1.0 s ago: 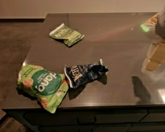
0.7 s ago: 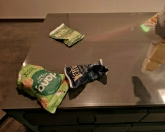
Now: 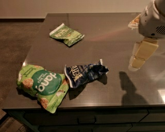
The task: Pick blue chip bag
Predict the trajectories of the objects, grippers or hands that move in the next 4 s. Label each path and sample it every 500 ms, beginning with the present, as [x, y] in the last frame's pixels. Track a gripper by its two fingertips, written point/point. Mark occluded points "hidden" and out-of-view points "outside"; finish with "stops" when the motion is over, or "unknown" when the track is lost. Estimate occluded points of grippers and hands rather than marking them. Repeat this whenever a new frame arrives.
blue chip bag: [85, 74] [85, 74] [85, 74] [85, 74] [85, 75] [86, 73] [89, 65] [92, 56] [96, 45]
robot gripper: [129, 26]/[132, 69] [112, 33]/[118, 73] [96, 43]/[106, 81] [89, 51]/[103, 87] [90, 63]/[99, 85] [93, 69]/[96, 78] [96, 60]/[99, 69] [99, 52]/[101, 59] [102, 42]/[104, 48]

